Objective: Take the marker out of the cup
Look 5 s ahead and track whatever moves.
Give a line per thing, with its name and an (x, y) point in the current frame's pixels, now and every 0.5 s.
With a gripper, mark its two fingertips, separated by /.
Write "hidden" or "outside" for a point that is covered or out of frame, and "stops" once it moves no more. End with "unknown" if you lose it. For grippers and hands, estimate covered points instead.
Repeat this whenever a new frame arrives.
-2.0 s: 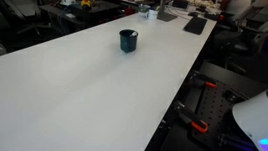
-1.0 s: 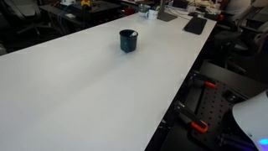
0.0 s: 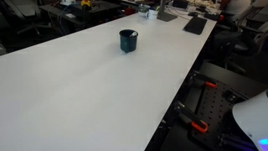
gripper: outside outside outside/(155, 2) outside/(139, 3) (147, 3)/(136, 10) (144, 7)/(133, 13) (139, 15)/(128, 21) (139, 22)/(129, 28) (141, 24)/(131, 29) (142, 26)/(131, 32) (141, 29)/(133, 33)

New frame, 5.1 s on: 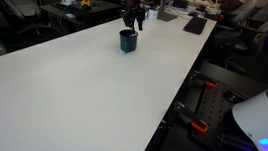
orange and white marker: (130, 39) (130, 39) (130, 39) (130, 39) (130, 39) (130, 39) (130, 32) (129, 10) (120, 5) (111, 12) (113, 24)
gripper: (140, 30)/(134, 34) (142, 29)/(132, 33) (141, 29)/(131, 33) (138, 32)/(133, 34) (137, 33)/(133, 34) (136, 34)/(133, 34) (136, 28)/(134, 28) outside outside (116, 3)/(114, 3) (117, 22)/(115, 22)

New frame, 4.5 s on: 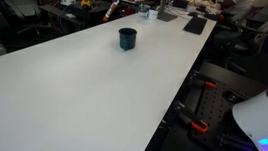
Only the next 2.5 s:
orange and white marker: (111, 11) (112, 23) (114, 35) (116, 46) (118, 51) (120, 55)
gripper: (117, 2)/(114, 2) (117, 20)/(115, 21) (119, 31)/(117, 32) (121, 38)/(119, 38) (122, 40)/(120, 41) (120, 36)/(116, 38)

